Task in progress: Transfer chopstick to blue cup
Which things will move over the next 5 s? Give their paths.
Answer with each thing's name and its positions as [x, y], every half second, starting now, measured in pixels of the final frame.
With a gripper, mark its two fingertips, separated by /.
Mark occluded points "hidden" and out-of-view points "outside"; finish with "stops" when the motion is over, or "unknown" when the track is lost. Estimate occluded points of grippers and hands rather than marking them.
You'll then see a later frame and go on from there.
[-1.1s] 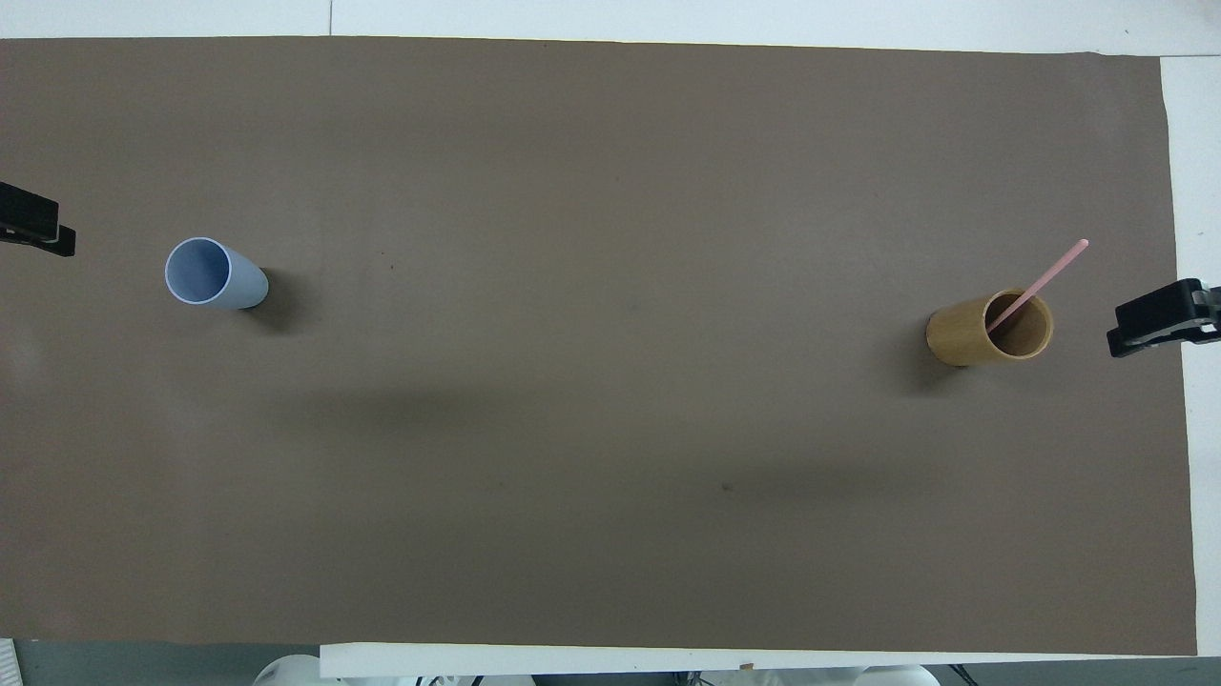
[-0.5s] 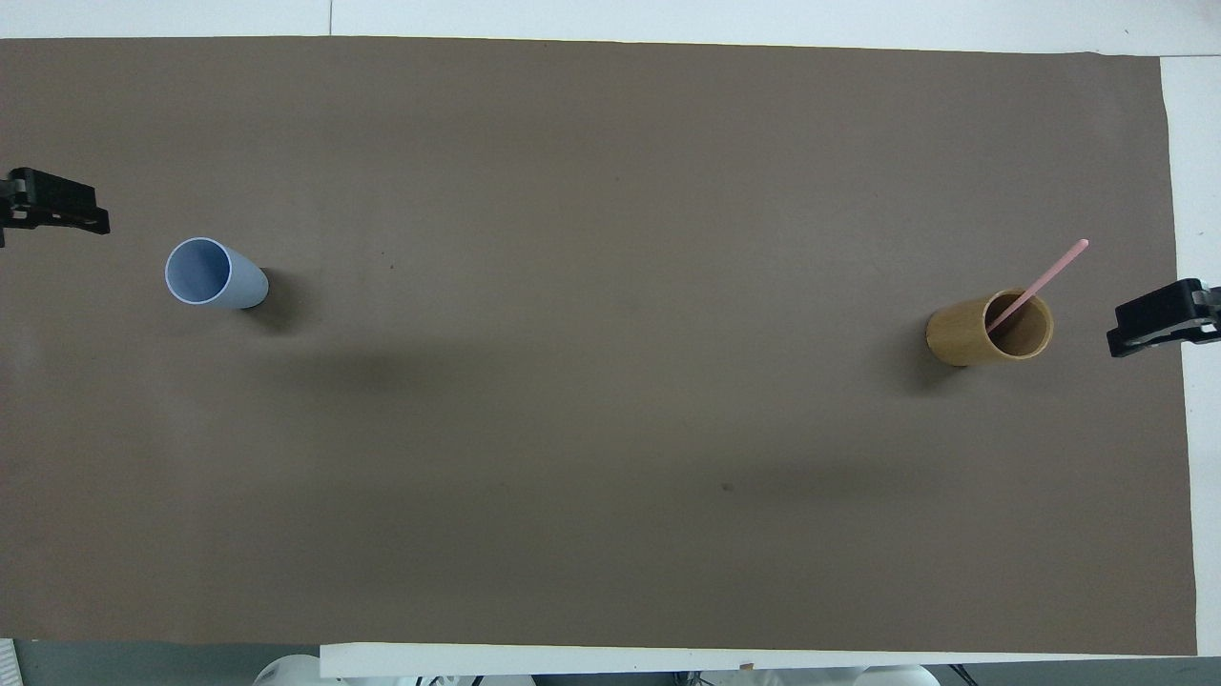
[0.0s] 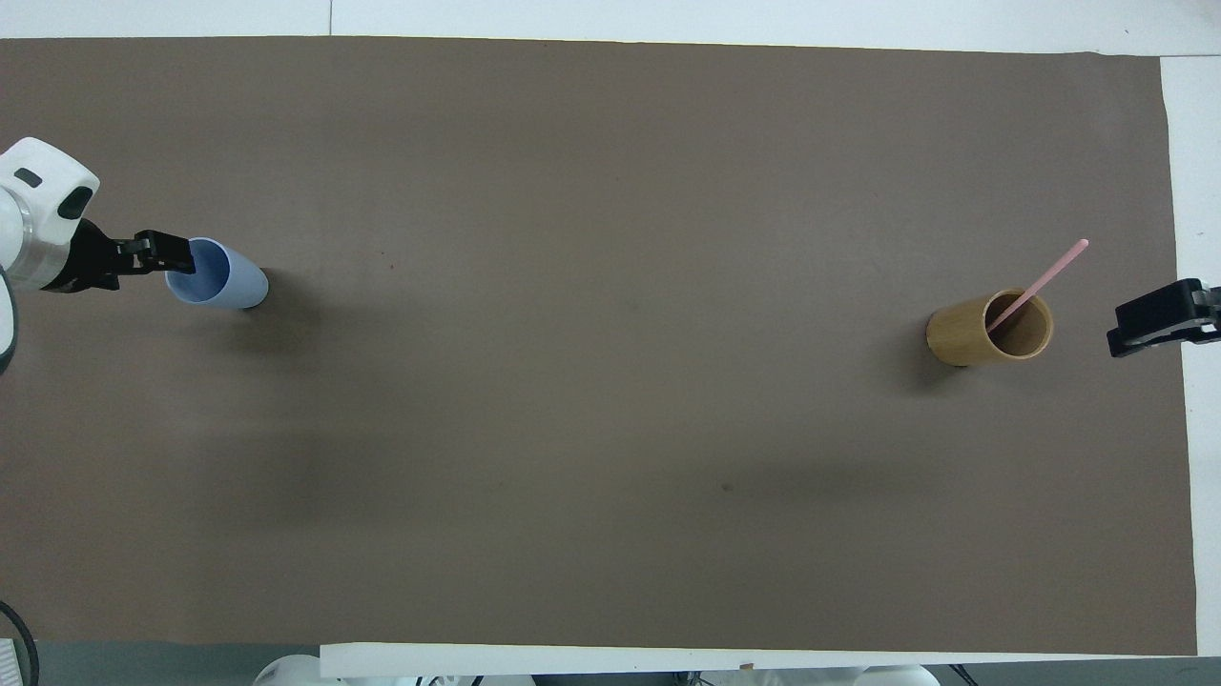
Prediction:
blue cup: [216, 274] [270, 258] [374, 241] [526, 313] [523, 332] stops
pink chopstick: [1030, 292] [1030, 292] [1030, 292] [1030, 292] [1030, 292] [1030, 292] [1030, 292] [1030, 292] [1030, 292] [1036, 293] [1092, 280]
robot's left gripper: [181, 265]/[109, 281] [177, 275]/[157, 280] [348, 239]/[345, 240] [493, 310]/[485, 312] [463, 268]/[394, 290] [114, 248]/[4, 267] [67, 255]/outside stops
robot's right gripper: outside/[1118, 344] outside/[1129, 339] outside/[1139, 332] outside/[1139, 332] outside/[1137, 333] [1204, 287]/[1100, 294] [1126, 295]/[1049, 297] [1091, 280]/[1031, 284] [1073, 271]/[1029, 274] [1056, 262]/[1045, 263] [1103, 239]/[1095, 241]

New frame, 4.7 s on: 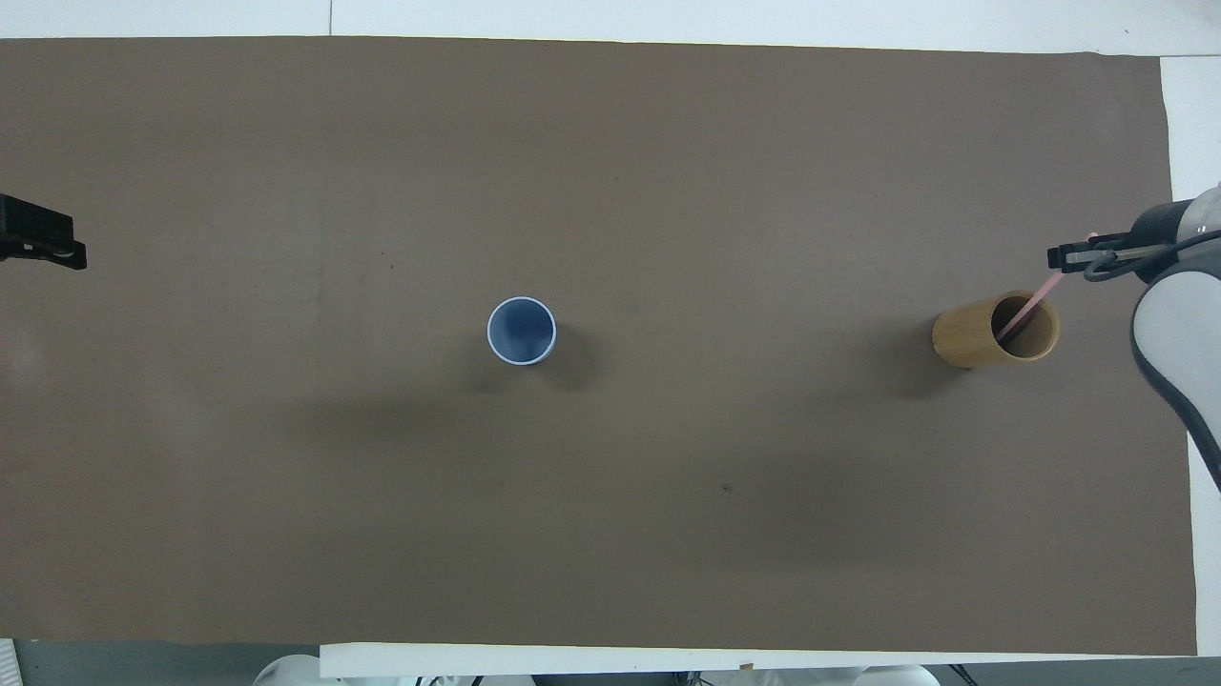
pink chopstick: [1040, 293] [1130, 271] [846, 250] [645, 275] hidden hidden [542, 303] stops
robot's right gripper: [1061, 254]/[1054, 255] [1153, 225]/[1145, 227] [867, 200]/[858, 201] [587, 241]/[579, 240] [557, 246]/[549, 246] [593, 243]/[526, 239] [883, 184]/[782, 175] [1209, 272]/[1081, 267] outside/[1139, 317] outside/[1144, 322] outside/[1162, 324]

